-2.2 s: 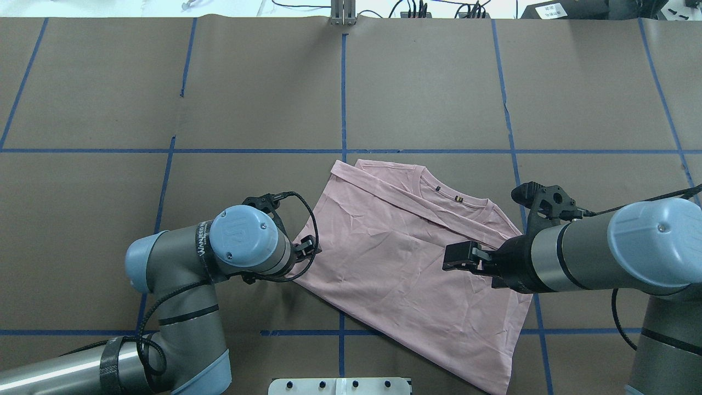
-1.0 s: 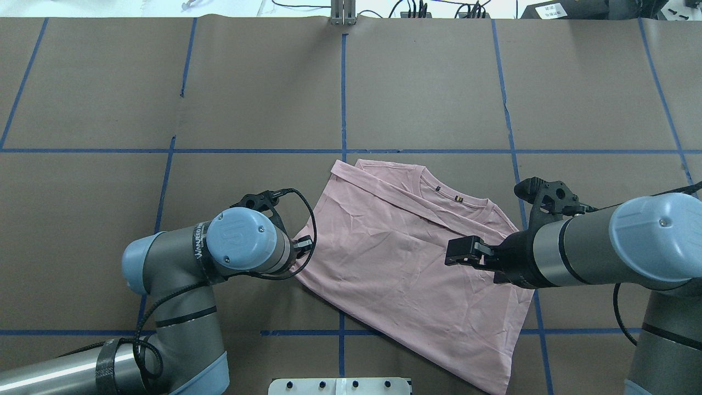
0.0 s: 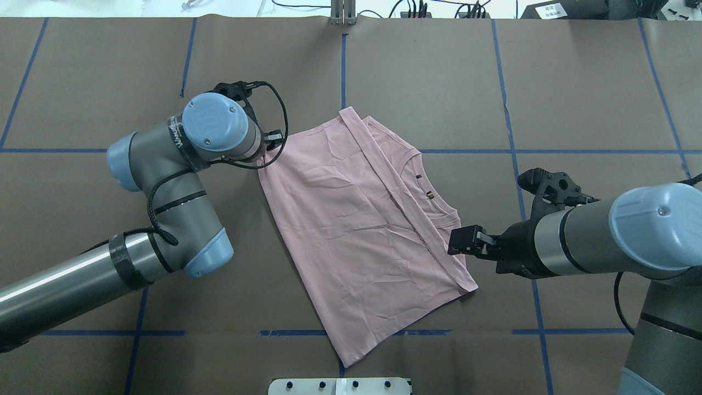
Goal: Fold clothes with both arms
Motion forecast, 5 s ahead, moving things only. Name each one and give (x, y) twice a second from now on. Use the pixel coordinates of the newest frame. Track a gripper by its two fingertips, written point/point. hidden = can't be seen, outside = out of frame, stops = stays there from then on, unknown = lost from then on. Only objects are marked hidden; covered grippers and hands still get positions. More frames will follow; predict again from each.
pink shirt: (361, 230) (352, 214) (343, 197) (337, 184) stops
robot's left gripper: (261, 154)/(262, 154) (273, 100)/(274, 100) (291, 80)/(293, 79) (281, 77)/(304, 74) (250, 98)/(287, 94) (213, 164)/(252, 150) (243, 269)/(280, 244) (241, 295)/(277, 269) (246, 291)/(278, 268) (252, 287)/(275, 271) (263, 279)/(266, 277)
robot's right gripper: (451, 250)/(495, 266) (451, 238)/(494, 256) (454, 231)/(497, 249) (454, 227)/(497, 245) (452, 225)/(496, 243) (451, 229)/(494, 247) (451, 231)/(494, 248) (443, 233)/(486, 250) stops

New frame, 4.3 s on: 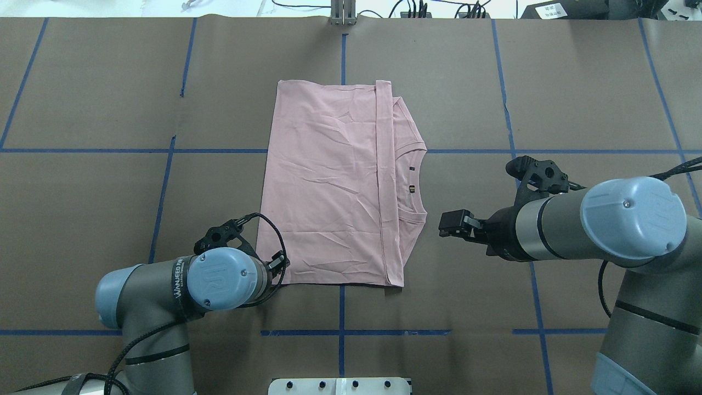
robot's left gripper: (248, 290)/(278, 268) (257, 283)/(270, 273) (267, 277)/(268, 276) (272, 274)/(273, 273) stops
robot's right gripper: (443, 231)/(486, 248) (444, 229)/(486, 246) (444, 230)/(487, 247) (429, 249)/(470, 271) (390, 254)/(428, 277) (380, 253)/(417, 275) (382, 253)/(418, 274) (383, 257)/(418, 277) (389, 262)/(409, 274) (395, 266)/(402, 270) (391, 265)/(393, 267)

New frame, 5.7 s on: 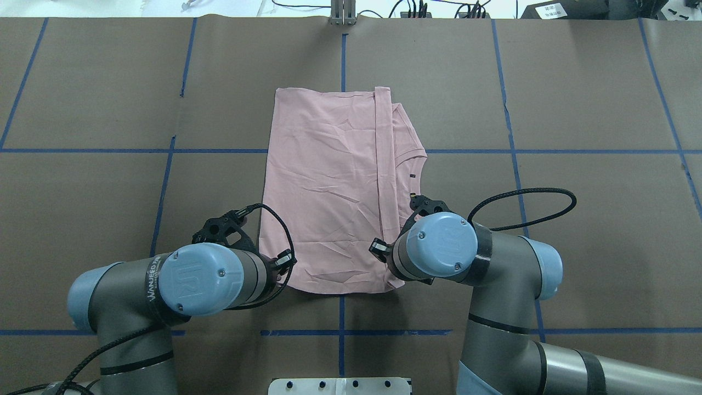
pink shirt: (339, 191) (339, 218) (334, 233) (333, 215) (333, 205) (334, 192) (337, 173) stops
robot's left gripper: (276, 275)/(277, 275) (280, 305)/(281, 305) (275, 333)/(276, 332) (266, 273)/(267, 273) (269, 249)/(270, 249) (268, 186)/(269, 185) (242, 108)/(258, 98) (227, 103)/(260, 83) (170, 71)/(209, 59) (40, 37)/(86, 39) outside
robot's right gripper: (392, 265)/(394, 266) (393, 283)/(395, 285) (395, 298)/(397, 299) (392, 257)/(394, 259) (386, 233)/(388, 234) (382, 181)/(384, 182) (377, 103)/(391, 113) (393, 65)/(425, 85) (466, 37)/(503, 50) (610, 54)/(652, 57) outside

